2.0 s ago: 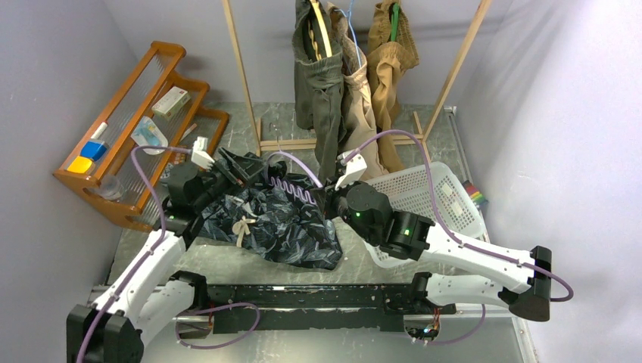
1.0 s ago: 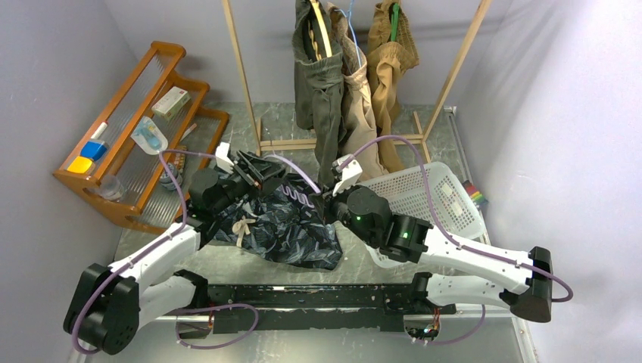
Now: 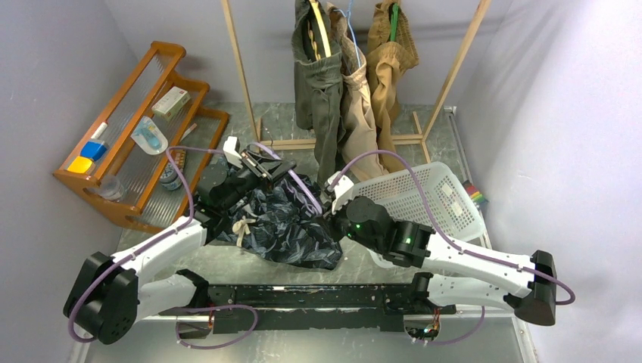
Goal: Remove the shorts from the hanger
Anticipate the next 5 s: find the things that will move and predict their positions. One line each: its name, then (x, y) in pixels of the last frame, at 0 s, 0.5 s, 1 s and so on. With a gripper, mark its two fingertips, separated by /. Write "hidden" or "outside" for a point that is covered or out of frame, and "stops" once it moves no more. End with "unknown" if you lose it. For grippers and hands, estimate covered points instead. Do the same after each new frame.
purple hanger: (288, 178) (279, 173) (274, 170) (274, 168) (275, 162) (279, 145) (282, 138) (287, 136) (283, 86) (266, 42) (261, 42)
robot's left gripper: (294, 163)/(294, 162) (295, 164)/(295, 164) (293, 165)/(293, 164) (292, 164)/(292, 163) (291, 163)/(292, 162) (276, 172)/(285, 164) (225, 179)/(239, 165) (219, 184)/(234, 169) stops
robot's right gripper: (316, 217)/(317, 216) (307, 217)/(324, 205) (302, 207)/(315, 199) (303, 204)/(307, 202) (302, 204)/(304, 203) (309, 189)/(310, 188) (308, 170)/(309, 169) (317, 173)/(318, 173) (306, 136)/(308, 136) (284, 91)/(286, 91) (283, 91)/(285, 90)

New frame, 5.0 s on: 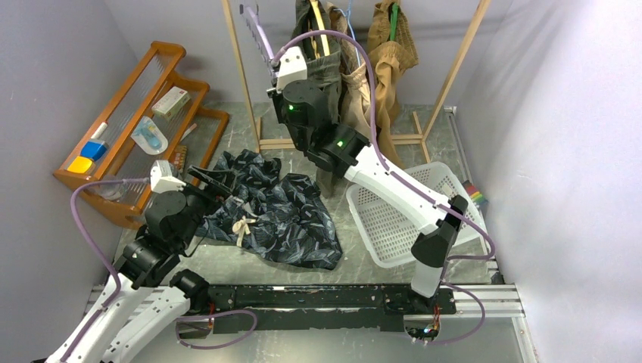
dark patterned shorts: (271, 215) (271, 215) (271, 215) (271, 215) (271, 215) (271, 215) (271, 215) (271, 215) (277, 218) (286, 225) (288, 228)
purple hanger: (261, 42) (257, 38) (261, 46) (266, 50) (267, 62) stops
robot's left gripper: (221, 185)/(236, 170) (221, 186)/(237, 170) (222, 186)/(237, 171) (224, 186)/(240, 170) (221, 189)/(238, 173) (215, 200)/(234, 181) (198, 220)/(211, 194) (194, 219)/(206, 193) (197, 215)/(210, 190) (202, 211)/(217, 187) (204, 211)/(219, 188)
robot's right gripper: (282, 91)/(284, 90) (279, 85)/(281, 85) (277, 90)/(285, 88) (279, 99)/(299, 93) (306, 155)/(328, 147) (295, 223)/(313, 212) (264, 230)/(283, 212) (253, 236)/(270, 215) (280, 226)/(280, 225) (283, 229)/(284, 228) (276, 247)/(295, 226)

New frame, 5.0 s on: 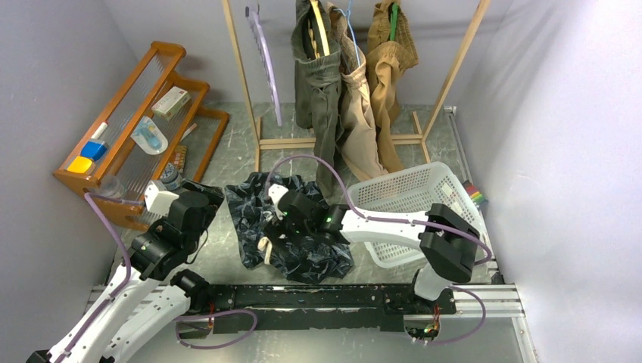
dark patterned shorts: (288, 229) (288, 229) (295, 231) (310, 204) (350, 175) (382, 162) (402, 170) (425, 187) (428, 200) (425, 208) (423, 209)
robot's left gripper: (204, 212)/(219, 188) (204, 213)/(219, 190) (205, 212)/(221, 189) (208, 210)/(223, 187) (212, 207)/(228, 185) (216, 205)/(233, 183) (219, 205)/(235, 184) (219, 205)/(237, 184) (220, 203)/(239, 184) (223, 202)/(244, 185) (223, 201)/(245, 184)
robot's right gripper: (274, 245)/(293, 224) (269, 247)/(286, 227) (284, 224)/(285, 223) (306, 182)/(308, 180) (362, 140)/(365, 140) (416, 123)/(419, 123) (442, 129)/(445, 130) (463, 146)/(465, 147) (456, 188)/(457, 190) (444, 210)/(446, 211) (436, 205)/(441, 209)

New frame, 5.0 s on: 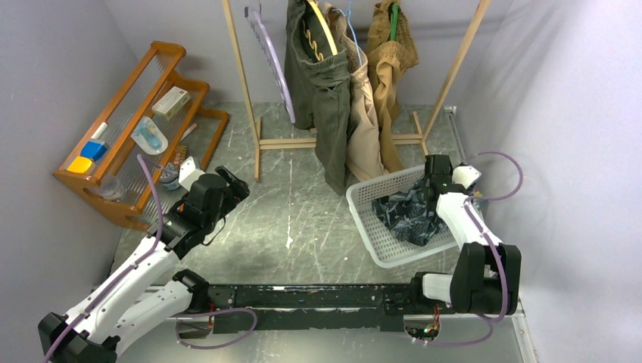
robot's left gripper: (223, 200)/(245, 183) (224, 198)/(246, 181) (225, 199)/(248, 183) (231, 190)/(255, 178) stops
robot's right gripper: (435, 200)/(445, 209) (440, 170)/(460, 190) (383, 176)/(402, 186) (327, 185)/(346, 177) (330, 135)/(356, 128) (320, 108)/(346, 103) (325, 85)/(346, 81) (317, 83)/(328, 80) (322, 80)/(327, 79) stops

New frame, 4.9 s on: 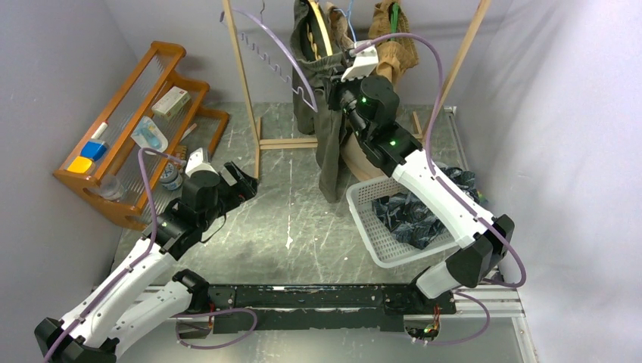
purple hanger: (274, 58) (270, 59) (270, 59) (270, 60) (269, 62) (268, 63) (267, 63) (263, 64) (261, 64) stops
olive green shorts: (320, 91) (315, 90) (314, 92) (323, 119) (323, 157) (310, 177) (295, 190) (291, 194) (291, 196) stops
yellow hanger: (320, 34) (318, 36) (316, 39) (321, 64) (316, 130) (300, 168) (282, 189) (275, 194) (274, 197) stops
robot's left gripper: (233, 193)/(257, 180) (233, 193)/(257, 180) (233, 193)/(257, 181) (234, 194)/(258, 181) (230, 193)/(254, 180) (227, 194)/(249, 178) (227, 192)/(247, 177) (246, 183)/(268, 179) (243, 176)/(266, 173) (248, 175)/(265, 174) (248, 175)/(261, 174)
robot's right gripper: (324, 77)/(329, 76) (321, 77)/(326, 76) (318, 76)/(323, 75) (330, 95)/(335, 94) (334, 159)/(338, 158) (327, 211)/(329, 209) (311, 218)/(312, 215) (301, 216)/(303, 213) (300, 217)/(302, 215) stops

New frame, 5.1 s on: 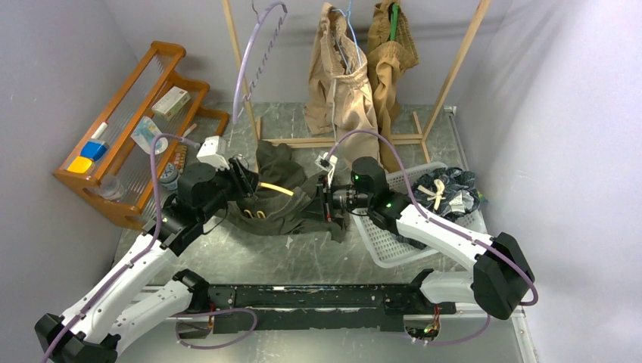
yellow hanger: (268, 197) (266, 197) (263, 199) (260, 201) (259, 201) (258, 201) (257, 203) stops
robot's left gripper: (248, 176)/(260, 175) (248, 175)/(251, 175) (244, 177)/(245, 177) (241, 181)/(242, 181) (241, 181)/(242, 181) (241, 180)/(241, 180) (240, 182)/(241, 182) (235, 182)/(236, 182) (229, 185)/(230, 185) (224, 187)/(224, 187) (222, 189)/(223, 189)
robot's right gripper: (295, 216)/(297, 213) (295, 216)/(296, 214) (291, 216)/(295, 206) (289, 208)/(299, 191) (281, 206)/(287, 196) (282, 200)/(287, 192) (282, 197)/(285, 191) (285, 195)/(285, 195) (296, 202)/(296, 202) (301, 205)/(301, 205) (299, 214)/(299, 213)

